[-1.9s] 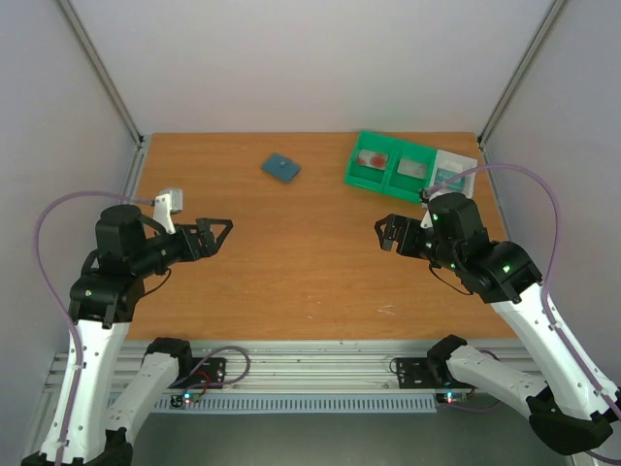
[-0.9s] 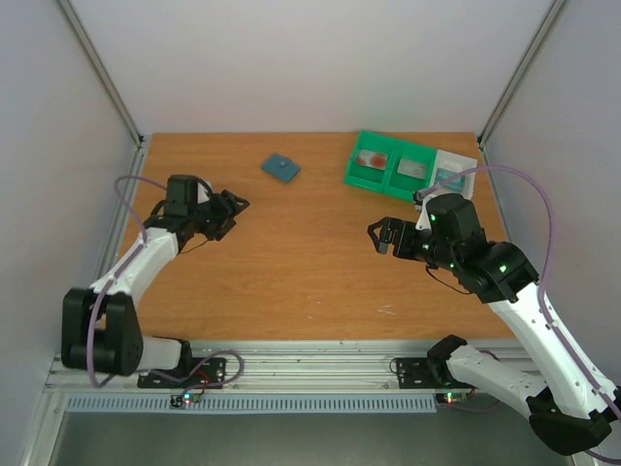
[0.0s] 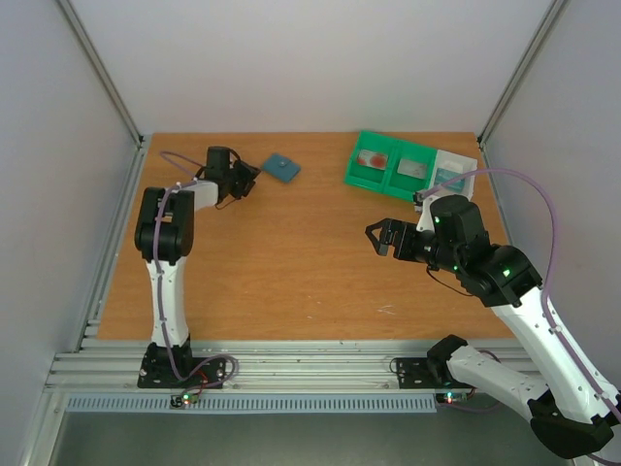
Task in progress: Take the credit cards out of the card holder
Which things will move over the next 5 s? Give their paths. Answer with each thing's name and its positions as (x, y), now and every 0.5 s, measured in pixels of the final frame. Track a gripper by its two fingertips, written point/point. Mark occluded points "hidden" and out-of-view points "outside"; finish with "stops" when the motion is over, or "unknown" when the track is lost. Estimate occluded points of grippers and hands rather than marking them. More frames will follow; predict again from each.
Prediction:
blue card holder: (280, 167) (280, 167) (281, 167) (285, 178) (295, 218) (305, 266) (308, 284) (309, 292) stops
robot's left gripper: (254, 181)/(259, 170) (257, 173)/(262, 163) (262, 169)/(264, 164) (266, 170)/(266, 169) (270, 204)/(271, 203) (292, 256)/(293, 256) (288, 276)/(296, 270) (286, 278)/(294, 272) (281, 292)/(289, 286) (288, 288)/(293, 282) (290, 284)/(294, 280)
robot's right gripper: (367, 230)/(401, 236) (366, 230)/(400, 236) (367, 230)/(402, 235) (370, 231)/(404, 235) (372, 244)/(407, 249) (357, 261)/(383, 266) (330, 279)/(351, 281) (304, 292)/(321, 290) (302, 292)/(315, 290) (306, 291)/(313, 289) (311, 289)/(312, 289)

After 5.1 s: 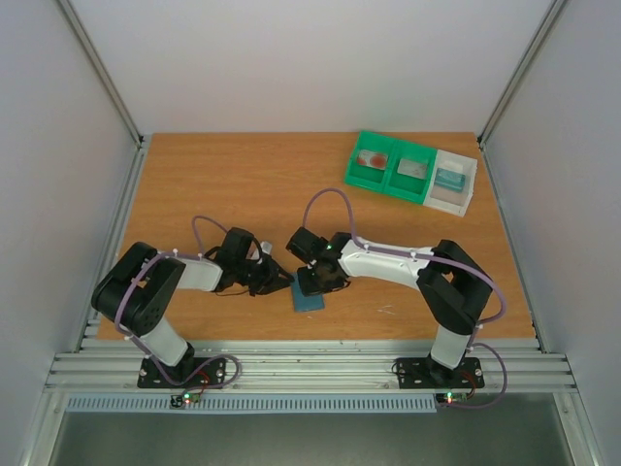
robot's left gripper: (289, 283)/(293, 279) (285, 284)/(294, 276) (282, 281)/(295, 272) (283, 281)/(294, 273) (284, 282)/(295, 273) (286, 282)/(294, 276) (287, 285)/(292, 281) (289, 283)/(290, 282) (289, 280)/(290, 280) (285, 285)/(285, 285) (276, 289)/(278, 288)
robot's right gripper: (313, 289)/(313, 289) (316, 278)/(316, 278) (308, 275)/(309, 275) (311, 279)/(311, 279) (309, 280)/(309, 280) (318, 282)/(318, 282) (329, 290)/(336, 289) (321, 278)/(334, 277) (296, 284)/(304, 284) (306, 295)/(312, 295) (312, 299)/(317, 300)

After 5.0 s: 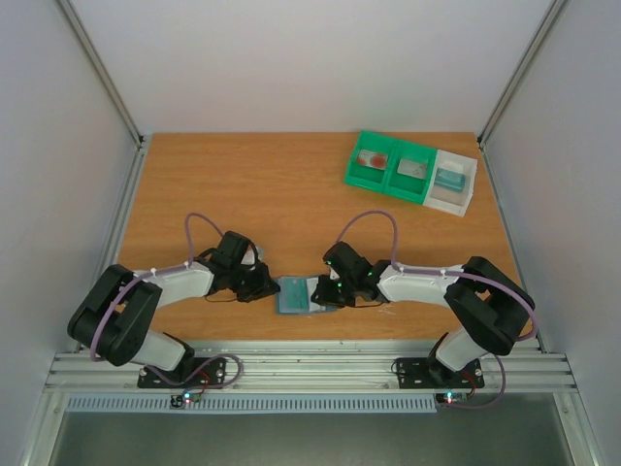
teal VIP card: (294, 294) (292, 294) (293, 294) (295, 293) (296, 293) (298, 292) (304, 292) (314, 291) (311, 291) (302, 305) (295, 302)
robot's left gripper: (277, 289)/(278, 288) (270, 278)/(280, 273) (277, 288)/(281, 286) (278, 291)/(279, 290) (276, 290)/(277, 289) (275, 288)/(276, 288) (275, 287)/(276, 287) (272, 283)/(278, 280) (280, 267)/(288, 266) (283, 277)/(287, 278) (284, 287)/(285, 287)
robot's right gripper: (312, 299)/(317, 300) (308, 298)/(312, 299) (301, 292)/(305, 293) (301, 294)/(307, 295) (303, 292)/(309, 293) (303, 294)/(305, 294) (310, 291)/(310, 291) (321, 290)/(321, 290) (319, 290)/(319, 290) (315, 302)/(315, 302) (307, 298)/(307, 298)

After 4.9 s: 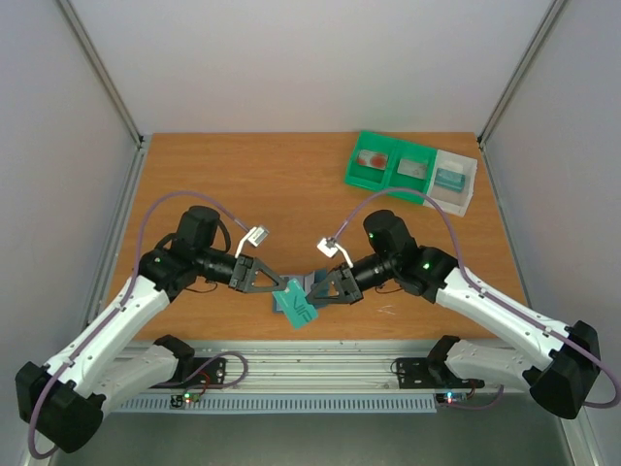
teal VIP card: (295, 303) (296, 299) (294, 261) (291, 233) (289, 223) (288, 221) (289, 223) (299, 228) (346, 206) (408, 175) (439, 177)
robot's left gripper: (283, 286)/(285, 286) (285, 284)/(285, 284) (283, 252)/(283, 252) (276, 227)/(276, 227) (271, 220)/(271, 220) (270, 219)/(270, 219) (271, 222)/(271, 222) (270, 232)/(275, 223) (259, 247)/(280, 240) (255, 259)/(280, 257) (256, 264)/(282, 261)
robot's right gripper: (308, 299)/(308, 299) (307, 291)/(310, 289) (315, 260)/(329, 261) (307, 247)/(315, 252) (303, 237)/(306, 239) (303, 234)/(304, 235) (304, 233)/(304, 233) (313, 237)/(313, 237) (354, 212)/(354, 212) (414, 183)/(414, 183) (453, 182)/(453, 182)

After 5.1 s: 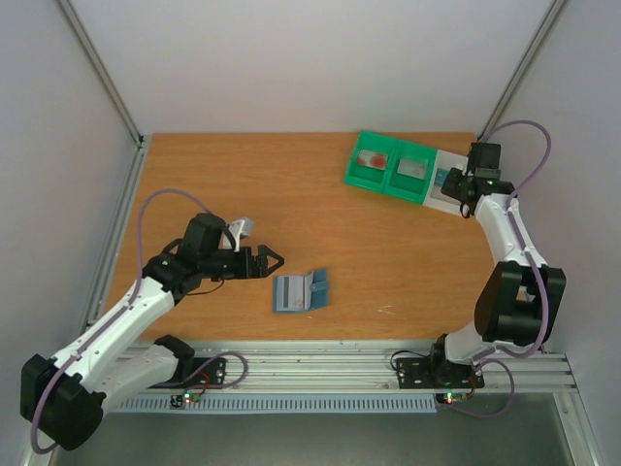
robot's left gripper: (256, 264)/(283, 261) (257, 262)/(283, 259) (256, 262)/(284, 259) (259, 259)/(287, 255) (260, 260)/(287, 255) (257, 265)/(284, 259) (256, 276)/(281, 268) (262, 280)/(285, 272) (266, 283)/(288, 274) (270, 286)/(289, 276) (271, 288)/(290, 277)
robot's right gripper: (459, 185)/(459, 185) (459, 176)/(459, 176) (450, 172)/(450, 172) (448, 170)/(449, 171) (455, 169)/(459, 170) (450, 167)/(457, 170) (416, 173)/(422, 177) (373, 205)/(379, 209) (333, 240)/(339, 243) (302, 264)/(309, 266) (302, 279)/(308, 280)

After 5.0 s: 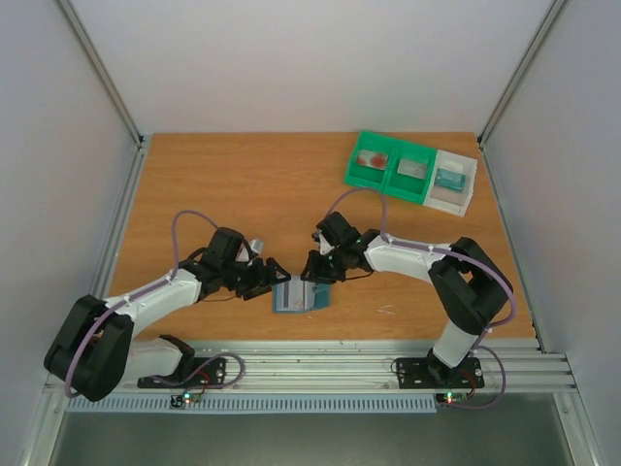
blue card holder: (301, 293) (302, 294) (302, 295) (302, 295) (302, 295) (305, 296) (306, 296) (308, 296) stops
robot's left gripper: (271, 288)/(290, 277) (275, 286)/(290, 277) (281, 285)/(291, 278) (284, 286)/(292, 280) (288, 284)/(294, 279) (292, 286)/(297, 281) (293, 285)/(299, 280) (303, 290)/(309, 286) (314, 289)/(320, 285) stops
robot's right gripper: (302, 278)/(308, 279) (305, 285)/(308, 286) (304, 286)/(305, 287) (304, 286)/(305, 287) (304, 287)/(305, 287) (313, 290)/(315, 290) (319, 291)/(321, 292) (324, 290)/(326, 290) (328, 288)/(330, 288) (333, 282)/(335, 282) (331, 275)/(335, 276)

